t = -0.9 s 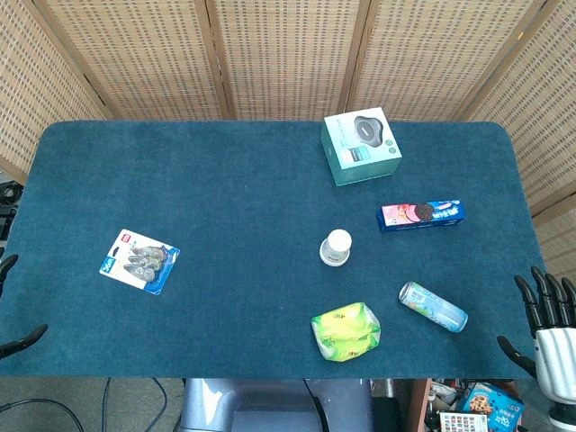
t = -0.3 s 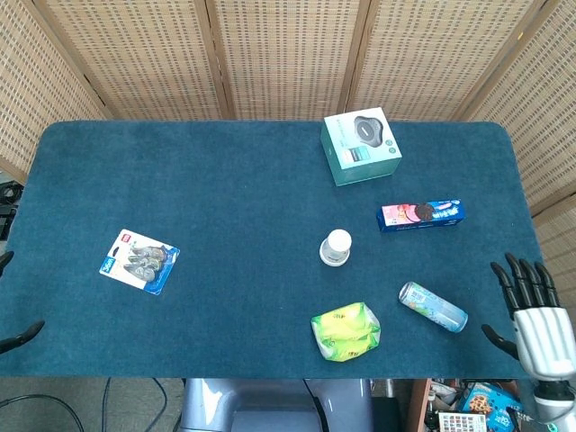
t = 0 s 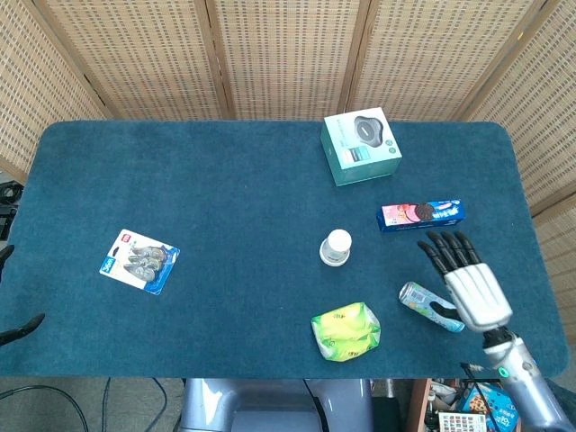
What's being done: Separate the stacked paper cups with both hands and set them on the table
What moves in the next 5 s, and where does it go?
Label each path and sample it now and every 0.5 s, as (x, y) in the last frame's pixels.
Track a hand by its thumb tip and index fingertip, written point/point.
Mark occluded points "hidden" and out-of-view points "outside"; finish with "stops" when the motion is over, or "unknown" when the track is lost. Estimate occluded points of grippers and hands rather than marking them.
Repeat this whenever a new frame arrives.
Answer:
white paper cup: (337, 247) (337, 247) (337, 247) (334, 247) (326, 235) (290, 245) (279, 234) (282, 231) (286, 231) (289, 230) (292, 229)
white paper cup: (336, 249) (336, 249) (336, 249) (332, 250) (321, 237) (284, 247) (272, 236) (274, 233) (279, 232) (282, 231) (285, 230)
left robot hand: (44, 315)/(13, 246) (42, 308)/(13, 240) (40, 303)/(9, 237) (39, 303)/(8, 237) (67, 277)/(49, 211) (143, 250)/(148, 190) (199, 243)/(213, 198) (246, 237)/(260, 209) (260, 235)/(274, 211) (264, 233)/(276, 214) (267, 233)/(278, 216)
right robot hand: (431, 303)/(419, 242) (360, 268)/(338, 217) (335, 263)/(320, 224) (333, 258)/(325, 234) (327, 243)/(324, 216) (294, 247)/(294, 224) (285, 232)/(288, 213) (289, 230)/(292, 211) (293, 230)/(297, 212) (297, 230)/(300, 212) (299, 230)/(303, 212)

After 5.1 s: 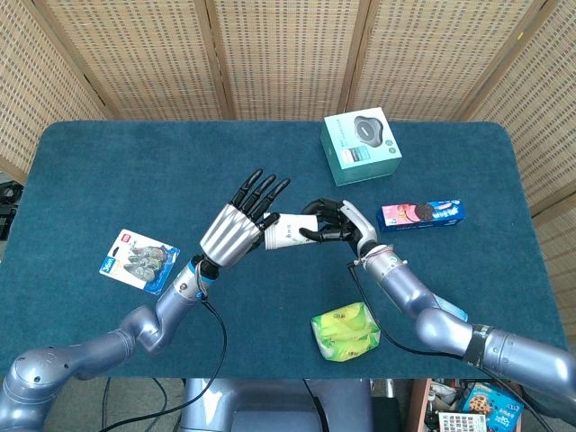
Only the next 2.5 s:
white paper cup: (292, 229) (312, 222) (343, 218) (368, 233) (377, 239) (378, 240)
white paper cup: (285, 230) (262, 228) (228, 229) (200, 244) (197, 246) (202, 245)
left robot hand: (267, 233)/(278, 216) (247, 231)/(258, 212) (215, 229)/(226, 209) (195, 237)/(208, 216) (191, 242)/(213, 205) (139, 242)/(146, 187)
right robot hand: (300, 230)/(303, 212) (321, 220)/(326, 205) (350, 217)/(353, 201) (372, 237)/(367, 218) (386, 253)/(368, 211) (419, 267)/(404, 210)

